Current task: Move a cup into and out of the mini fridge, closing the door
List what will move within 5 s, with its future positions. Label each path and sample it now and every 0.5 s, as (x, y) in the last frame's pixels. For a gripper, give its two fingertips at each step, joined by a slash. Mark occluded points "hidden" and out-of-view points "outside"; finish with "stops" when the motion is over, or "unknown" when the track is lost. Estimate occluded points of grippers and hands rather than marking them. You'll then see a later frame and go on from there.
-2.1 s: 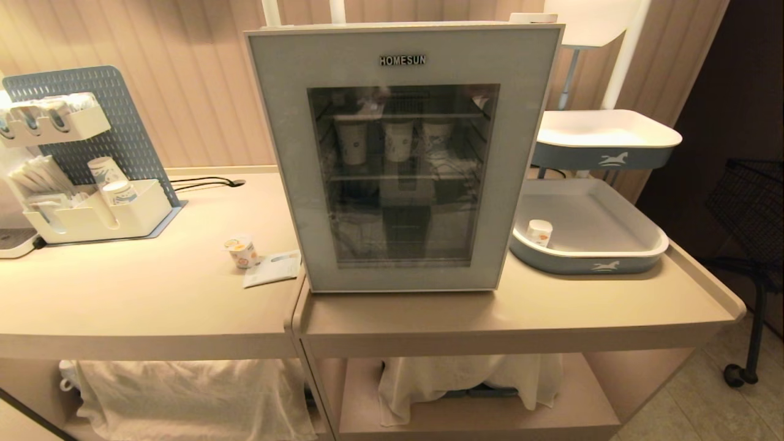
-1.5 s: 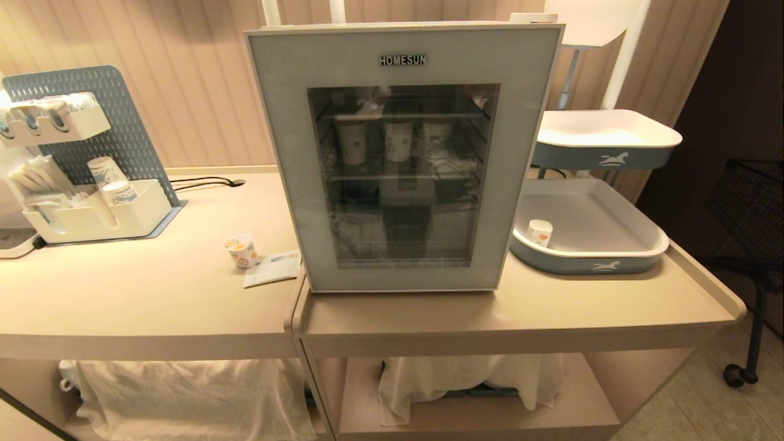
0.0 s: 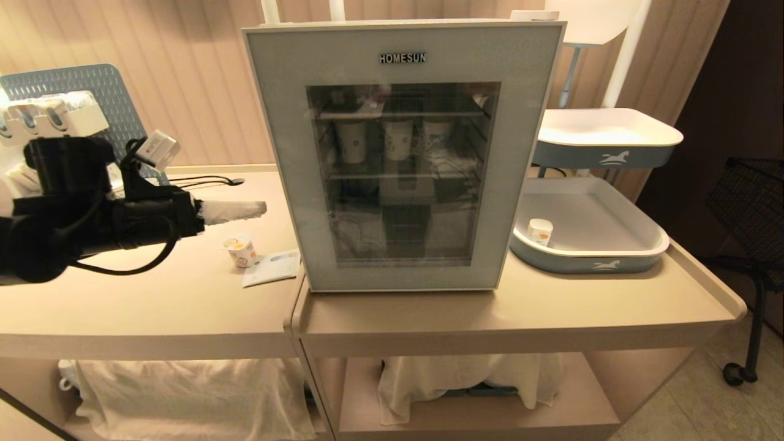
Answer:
mini fridge glass door: (403, 169) (403, 169) (403, 169) (403, 169) (404, 169) (406, 169) (406, 179) (407, 190) (413, 205) (437, 227) (491, 243)
robot's left gripper: (258, 203)/(263, 201) (287, 193)/(294, 203) (282, 202)/(289, 213) (269, 193)/(280, 203) (285, 202)/(303, 214) (304, 201)/(321, 210) (305, 212)/(316, 216) (291, 231)/(298, 241) (250, 287)/(253, 299) (308, 312)/(309, 313) (441, 369)/(443, 371)

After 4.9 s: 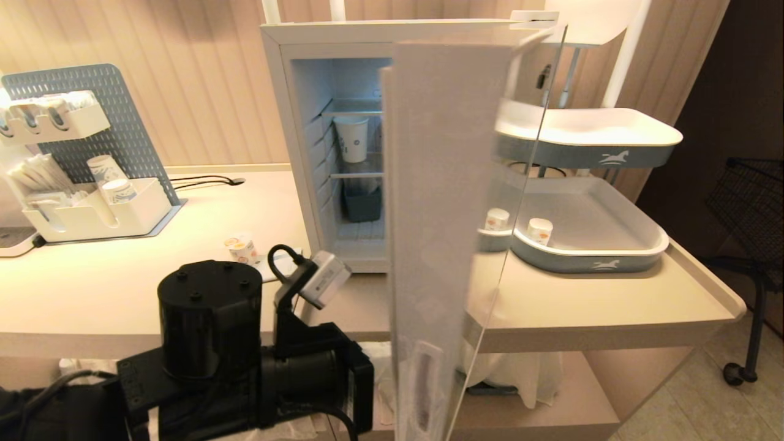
mini fridge glass door: (466, 243) (644, 244) (660, 226) (652, 204) (647, 198) (647, 199) (650, 201) (661, 203) (692, 201) (733, 199) (756, 199)
small sealed yogurt cup: (243, 252) (243, 252) (243, 252) (243, 252) (243, 252) (243, 252) (243, 252) (251, 252) (281, 251) (322, 250) (363, 248)
robot's left gripper: (424, 355)/(427, 357) outside (286, 285)/(288, 285) outside outside outside outside stops

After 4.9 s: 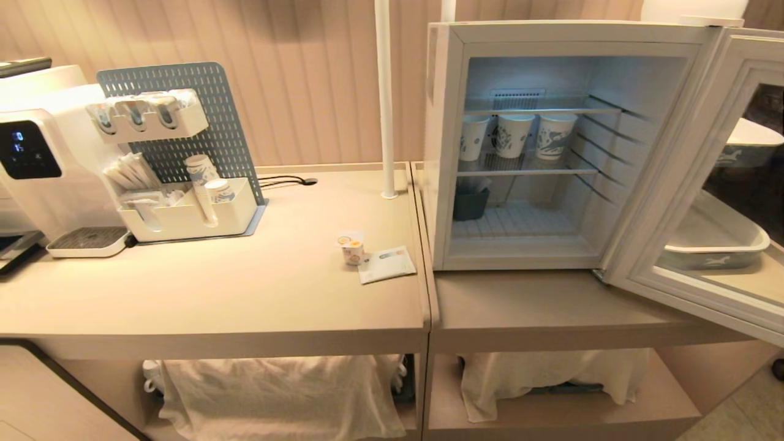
mini fridge glass door: (752, 198) (768, 202) (775, 212) (780, 223) (781, 228) stops
small sealed yogurt cup: (352, 249) (394, 248) (438, 246) (465, 245) (475, 244) stops
robot's right gripper: outside outside outside outside outside (740, 395)/(742, 394) (596, 351)/(598, 351) (521, 294)/(540, 290) (495, 281)/(532, 274) (481, 269)/(522, 263) (464, 254)/(505, 247)

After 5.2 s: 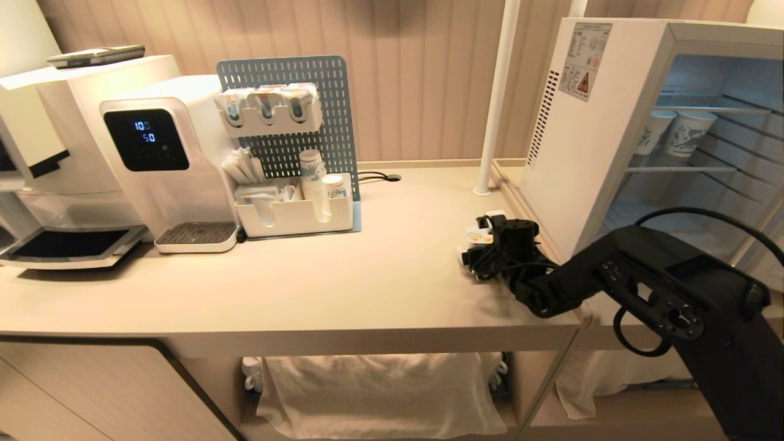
small sealed yogurt cup: (479, 244) (479, 242) (481, 238) (497, 238) (550, 232) (650, 211) hidden hidden hidden hidden hidden
robot's right gripper: (462, 251)/(502, 245) (464, 245)/(504, 239) (468, 241)/(499, 237) (483, 248)/(497, 247) (521, 239)/(538, 238) (656, 211)/(685, 212) outside outside outside outside outside

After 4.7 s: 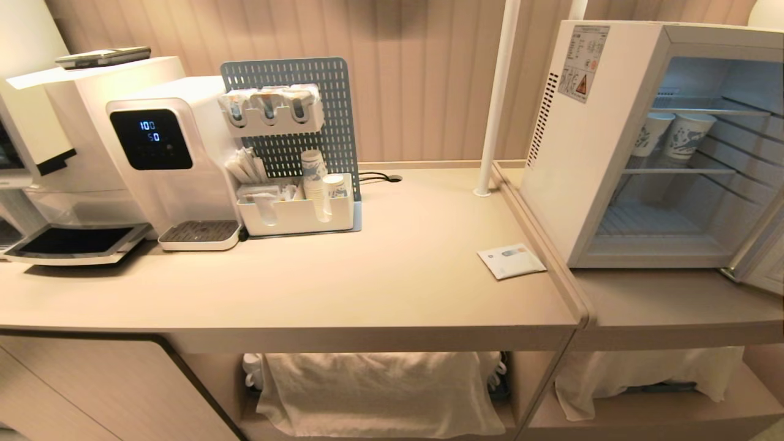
mini fridge glass door: (782, 230) (775, 216) (767, 205) (770, 212) (774, 224) stops
small sealed yogurt cup: hidden hidden hidden hidden hidden hidden (693, 292) (625, 264) (577, 243) (569, 237) (568, 236)
robot's right gripper: outside outside outside outside outside outside (695, 310)/(720, 307) (585, 271)/(605, 270) (562, 245)/(579, 246) (553, 246)/(569, 246) (559, 250)/(575, 250)

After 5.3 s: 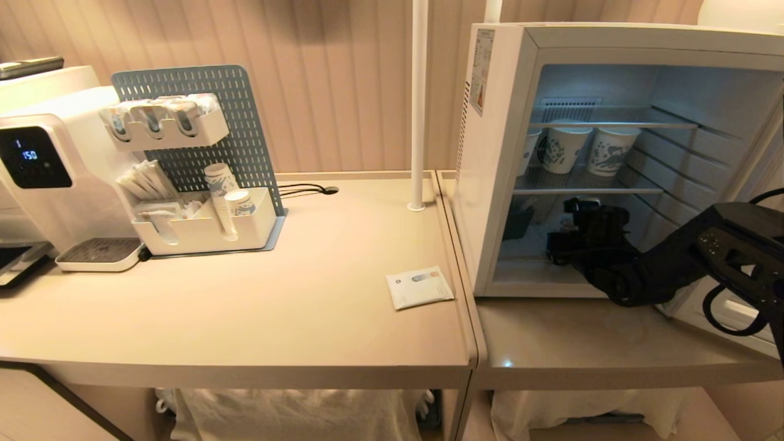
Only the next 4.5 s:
robot's right gripper: (561, 255)/(577, 256) (555, 258)/(583, 259) (560, 270)/(590, 270) (560, 272)/(595, 272) (562, 281)/(605, 280) (590, 291)/(648, 289) (719, 298)/(748, 298) (663, 258)/outside outside outside

